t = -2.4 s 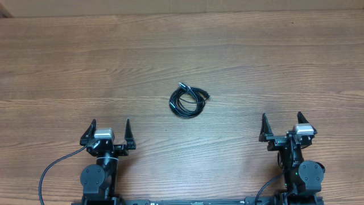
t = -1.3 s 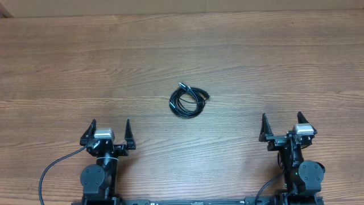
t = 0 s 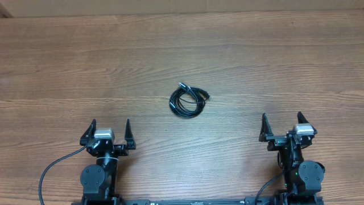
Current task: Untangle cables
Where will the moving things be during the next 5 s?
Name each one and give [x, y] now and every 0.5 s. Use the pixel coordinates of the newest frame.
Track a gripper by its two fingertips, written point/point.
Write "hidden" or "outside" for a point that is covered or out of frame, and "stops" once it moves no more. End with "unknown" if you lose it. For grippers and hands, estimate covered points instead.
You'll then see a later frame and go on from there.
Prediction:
black USB cable: [188, 101] [188, 101] [188, 101] [188, 101] [188, 101] [188, 101] [189, 101] [191, 100] [192, 99] [186, 100] [179, 100]
thin black cable: [188, 101] [188, 101] [188, 101] [188, 101] [188, 101] [188, 101] [189, 101] [191, 100] [192, 99] [186, 100] [179, 100]
black cable with silver plugs: [187, 100] [187, 100] [187, 100] [187, 100] [187, 100] [187, 100] [188, 100] [189, 99] [191, 99] [185, 100] [177, 102]
robot's left gripper: [96, 121]/[127, 120] [96, 121]/[127, 120] [96, 121]/[127, 120] [94, 121]/[125, 120] [108, 110]/[139, 120] [130, 99]/[155, 106] [170, 110]/[195, 109] [173, 111]/[193, 102] [185, 106]/[194, 102] [186, 103]/[186, 103] [183, 83]/[183, 83]

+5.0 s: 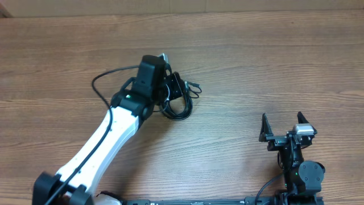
black USB cable: [179, 100] [178, 88] [177, 81] [172, 87] [169, 91] stops
thin black cable: [179, 100] [174, 94] [170, 89] stops
robot's left gripper: [183, 83]/[183, 83] [191, 50]/[191, 50] [174, 23]/[174, 22] [160, 73]/[161, 72] [129, 96]/[148, 86] [139, 117]/[157, 109] [142, 115]/[155, 109] [145, 114]/[152, 112] [146, 116]/[155, 112] [145, 109]/[157, 105] [144, 109]/[156, 106]

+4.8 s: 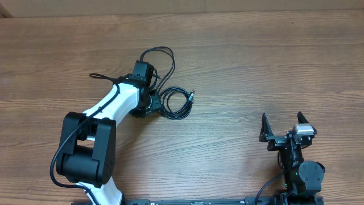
black USB cable: [169, 91] [169, 91] [167, 93] [169, 84] [177, 68] [190, 50] [179, 20] [162, 20] [151, 25] [141, 16] [131, 8]
thin black cable: [169, 90] [169, 90] [168, 91] [167, 87] [166, 83] [171, 79] [174, 84] [178, 93] [179, 96] stops
black cable with silver plugs: [176, 102] [176, 102] [174, 104] [172, 98] [171, 94] [178, 91] [186, 87] [189, 87] stops
robot's left gripper: [145, 112]/[157, 108] [143, 110]/[154, 107] [146, 110]/[146, 110] [154, 89]/[154, 89] [174, 46]/[174, 46] outside outside outside outside outside outside

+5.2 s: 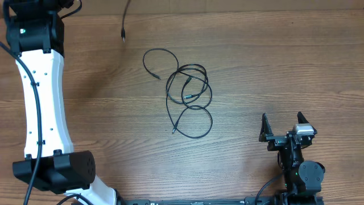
black USB cable: [127, 5] [133, 8] [132, 16] [79, 41] [72, 52] [73, 53] [73, 53] [73, 49] [73, 39] [73, 36] [80, 40]
robot's left gripper: outside outside outside [24, 27]/[30, 20] [15, 53]/[31, 39] [64, 70]/[81, 60] [51, 87]/[69, 75] [65, 81]/[70, 77] [78, 57]/[78, 57] [77, 49]/[77, 41] [81, 50]/[88, 38]

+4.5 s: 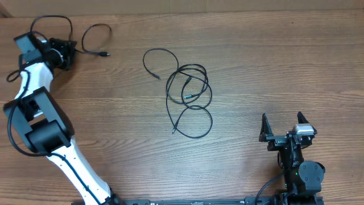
black USB cable: [73, 36] [80, 40] [80, 40] [80, 40] [80, 40] [80, 40] [80, 40] [80, 40] [80, 37] [82, 31] [82, 32]
robot's left gripper: [77, 49]/[77, 41] [81, 50]/[88, 38] [86, 68]/[98, 57] [86, 64]/[89, 62] [94, 56]/[94, 56] [98, 58]/[102, 54] [75, 58]/[75, 58] [83, 73]/[83, 73] [92, 64]/[92, 64] [105, 51]/[105, 51] [95, 54]/[96, 53]

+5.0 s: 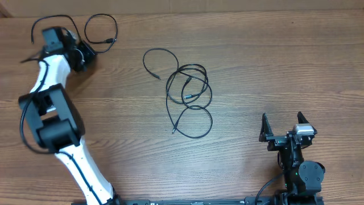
thin black cable: [179, 96] [179, 96] [179, 96] [179, 96] [179, 96] [179, 96] [181, 91] [181, 89] stops
black cable with silver plugs: [189, 87] [189, 87] [189, 87] [189, 87] [189, 87] [189, 87] [197, 73] [200, 64] [188, 73] [177, 82] [167, 89]
robot's left gripper: [95, 54]/[96, 53] [105, 43]/[121, 27] [155, 77]/[180, 74] [156, 94]/[174, 91] [161, 90]/[174, 88] [168, 91]/[168, 91] [180, 64]/[180, 64] [205, 25]/[205, 25] outside [134, 51]/[134, 51] [119, 70]/[119, 70]

